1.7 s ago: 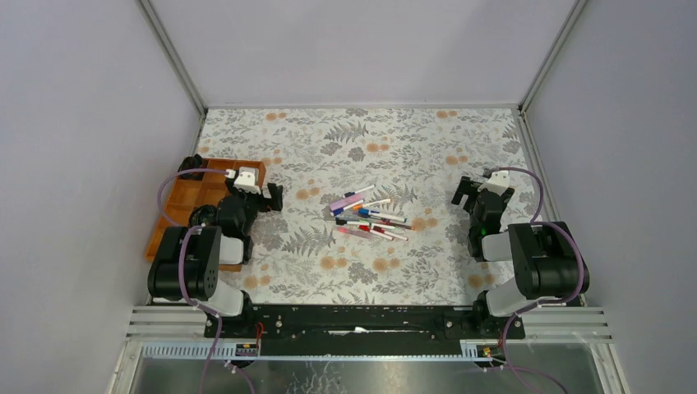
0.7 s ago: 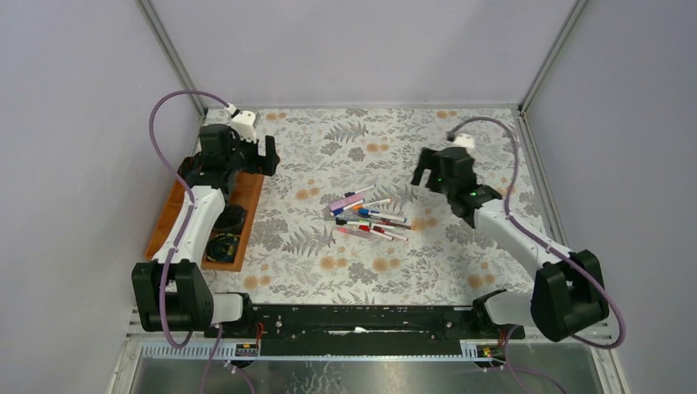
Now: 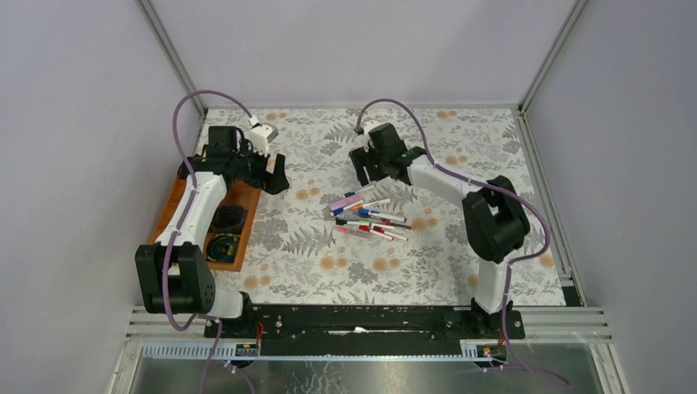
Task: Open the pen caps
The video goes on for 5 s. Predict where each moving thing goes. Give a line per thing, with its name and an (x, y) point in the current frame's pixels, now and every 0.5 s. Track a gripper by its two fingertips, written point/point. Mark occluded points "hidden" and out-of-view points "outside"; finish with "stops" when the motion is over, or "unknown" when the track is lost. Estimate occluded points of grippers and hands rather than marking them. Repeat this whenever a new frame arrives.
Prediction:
white marker with orange cap: (371, 204) (371, 204) (371, 204) (371, 204) (371, 204) (376, 204) (384, 204) (392, 205) (396, 203) (372, 203) (349, 210)
robot's left gripper: (266, 173)/(288, 184) (272, 171)/(293, 183) (276, 176)/(296, 189) (276, 178)/(295, 193) (275, 180)/(294, 196) (275, 181)/(294, 198) (273, 180)/(292, 198) (273, 181)/(292, 201) (277, 185)/(295, 205) (293, 200)/(305, 221) (311, 204)/(316, 231)
robot's right gripper: (359, 178)/(378, 169) (362, 195)/(377, 185) (371, 206)/(386, 195) (368, 204)/(380, 192) (369, 208)/(376, 196) (375, 208)/(380, 201) (386, 209)/(387, 208) (400, 211)/(402, 208) (398, 203)/(399, 202) (380, 186)/(380, 186) (352, 213)/(352, 213)

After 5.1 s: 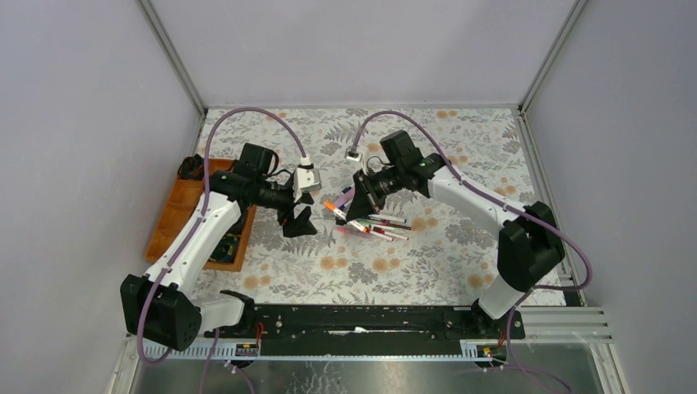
white marker with orange cap: (344, 216) (340, 225) (308, 303) (300, 327) stops
pink pen: (354, 233) (354, 233) (354, 233) hidden hidden (354, 233) (354, 233) (354, 233) (354, 233) (354, 233) (343, 242)
robot's left gripper: (314, 204)/(318, 232) (322, 212)/(321, 235) (328, 231)/(327, 237) (288, 198)/(293, 223) (277, 198)/(288, 214) (290, 205)/(302, 222) (291, 206)/(303, 224) (291, 208)/(302, 227) (285, 205)/(296, 223) stops
robot's right gripper: (347, 218)/(347, 218) (342, 228)/(342, 228) (340, 226)/(340, 226) (348, 257)/(355, 246) (322, 268)/(329, 252) (373, 204)/(382, 198) (383, 223)/(389, 217) (365, 224)/(374, 214) (347, 224)/(353, 215) (351, 225)/(353, 222) (348, 215)/(350, 212)

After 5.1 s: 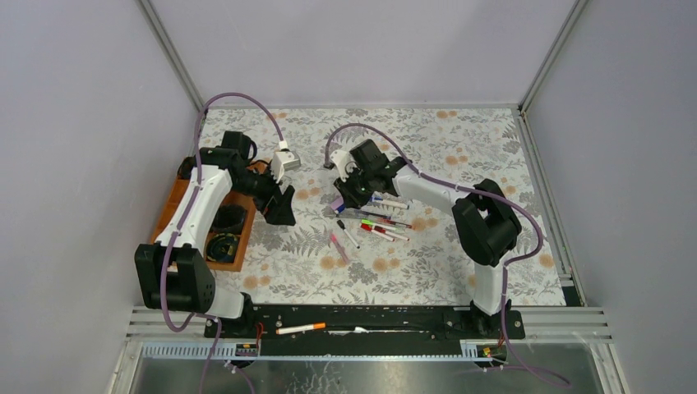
white marker with light blue cap: (387, 201) (390, 188) (392, 175) (396, 163) (397, 166) (385, 192) (382, 202) (381, 203) (381, 204) (381, 204) hidden
robot's right gripper: (346, 206)/(349, 202) (352, 210)/(356, 205) (359, 198)/(368, 189) (376, 154)/(391, 146) (383, 163)/(396, 157) (379, 186)/(383, 185) (374, 201)/(378, 198) (375, 199)/(386, 193) (383, 238)/(392, 234) (383, 242)/(391, 237) (370, 245)/(377, 239)

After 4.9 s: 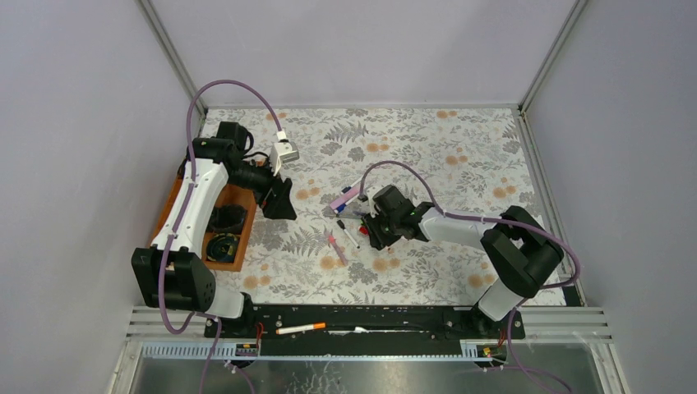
white marker with red tip: (375, 238) (370, 242) (352, 235) (341, 237) (341, 236) (342, 235) (352, 236) (405, 208) (435, 200) stops
red marker cap: (364, 230) (361, 232) (341, 225) (328, 229) (327, 229) (327, 229) (320, 230) (311, 218) hidden hidden (303, 214)
robot's left gripper: (288, 196)/(296, 216) (288, 197)/(296, 218) (310, 220)/(309, 244) (324, 226)/(320, 249) (328, 231)/(328, 233) (328, 231)/(327, 231) (322, 232)/(322, 233) (311, 215)/(311, 216) (300, 205)/(301, 206) stops
robot's right gripper: (372, 244)/(380, 239) (369, 241)/(369, 241) (352, 235)/(352, 235) (340, 235)/(340, 235) (337, 235)/(337, 235) (330, 237)/(332, 235) (337, 237)/(337, 237) (382, 209)/(382, 209) (437, 203)/(438, 203) (433, 193)/(443, 194) (429, 187)/(442, 187)

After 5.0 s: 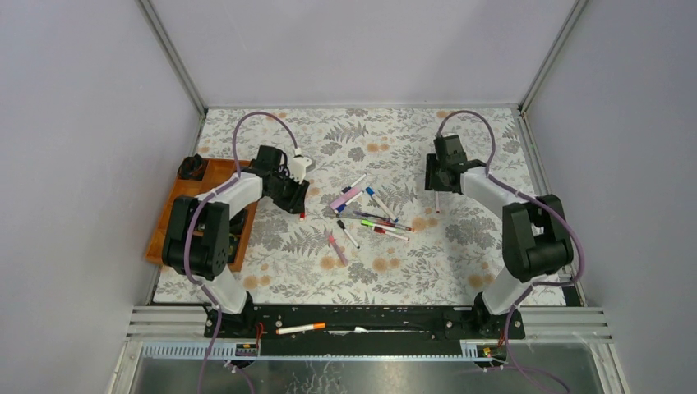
white marker with red tip: (390, 234) (390, 234) (390, 234) (389, 236) (383, 244) (376, 247) (346, 242) (337, 244) (340, 239) (355, 236) (417, 201)
red marker cap: (379, 230) (379, 230) (379, 230) (379, 230) hidden (368, 236) (335, 233) (325, 235) (325, 235) (320, 231) (305, 209)
robot's left gripper: (296, 205)/(303, 210) (289, 176)/(306, 189) (291, 184)/(307, 197) (292, 185)/(308, 200) (292, 181)/(308, 196) (295, 188)/(309, 206) (317, 219)/(317, 245) (326, 232)/(323, 249) (326, 240)/(325, 241) (322, 235)/(322, 238) (304, 210)/(305, 212)
robot's right gripper: (429, 186)/(442, 186) (392, 224)/(405, 220) (391, 233)/(403, 229) (391, 239)/(402, 235) (377, 247)/(384, 244) (375, 245)/(375, 245) (342, 240)/(342, 240) (333, 244)/(333, 244) (330, 241)/(332, 238) (339, 241)/(339, 241) (400, 204)/(401, 204)

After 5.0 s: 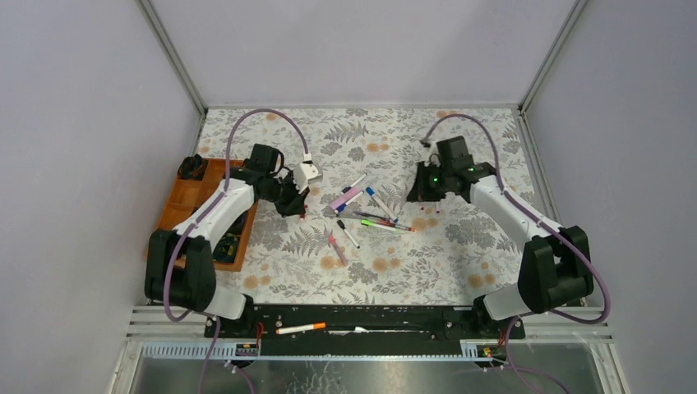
white marker with red tip: (423, 198) (451, 191) (448, 197) (446, 202) (446, 202) (446, 202) (446, 202) (446, 202) (446, 202) hidden hidden
white marker with black cap: (348, 233) (348, 233) (348, 233) (348, 233) (348, 233) (348, 233) (348, 233) (342, 233) (336, 233) (330, 235) (325, 237)
robot's left gripper: (303, 209)/(304, 211) (290, 204)/(292, 205) (288, 207)/(292, 210) (285, 207)/(296, 213) (277, 171)/(297, 184) (281, 183)/(300, 197) (281, 187)/(299, 202) (287, 197)/(299, 214) (302, 216)/(301, 241) (314, 225)/(311, 245) (313, 240)/(313, 241)
robot's right gripper: (408, 199)/(409, 199) (450, 192)/(450, 192) (445, 197)/(450, 198) (443, 195)/(450, 197) (397, 200)/(410, 198) (351, 238)/(364, 230) (345, 237)/(355, 231) (351, 238)/(351, 238) (338, 233)/(338, 233) (325, 240)/(325, 240) (322, 237)/(323, 236)

